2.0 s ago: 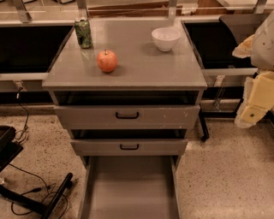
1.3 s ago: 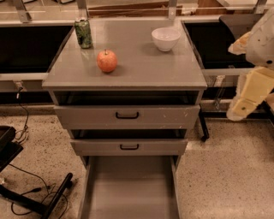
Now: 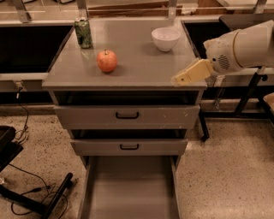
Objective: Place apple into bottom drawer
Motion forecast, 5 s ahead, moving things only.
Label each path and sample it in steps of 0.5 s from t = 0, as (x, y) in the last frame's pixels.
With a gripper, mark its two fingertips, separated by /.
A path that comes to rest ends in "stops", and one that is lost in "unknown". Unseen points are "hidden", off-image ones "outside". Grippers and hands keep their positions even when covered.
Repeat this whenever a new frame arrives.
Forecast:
red apple: (107, 61) (107, 61) (107, 61) (107, 61) (107, 61) (106, 61) (104, 60) (105, 59) (107, 57) (111, 67) (120, 99)
robot gripper: (173, 81)/(204, 44) (166, 77)/(198, 40) (146, 71)/(176, 38) (125, 69)/(152, 38) (104, 71)/(129, 43) (94, 71)/(117, 48) (92, 65)/(106, 52) (93, 64)/(108, 50) (95, 64)/(111, 48) (99, 74)/(115, 57) (108, 106)/(122, 90)

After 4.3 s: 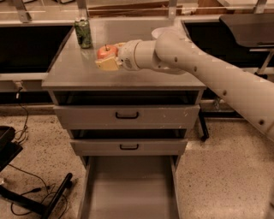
red apple: (108, 56) (117, 88) (126, 121) (133, 147) (139, 159) (141, 163) (143, 166) (146, 172) (146, 177) (140, 180) (130, 187)
robot gripper: (96, 63)/(112, 47) (105, 95)/(120, 79) (114, 128)/(128, 111) (121, 153)/(135, 137) (128, 163)/(140, 151) (131, 168)/(142, 154) (134, 173)/(144, 158) (139, 179)/(146, 164) (139, 184)/(146, 168) (133, 187)/(140, 172) (124, 195)/(129, 179)

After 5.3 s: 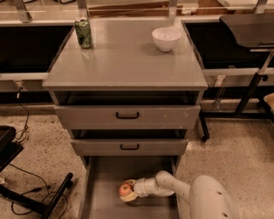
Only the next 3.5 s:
robot gripper: (121, 198)/(126, 182) (121, 198)/(126, 182) (121, 198)/(126, 182) (121, 200)/(126, 181) (123, 205)/(128, 178) (127, 208)/(128, 175) (139, 213)/(133, 177) (148, 216)/(137, 179)

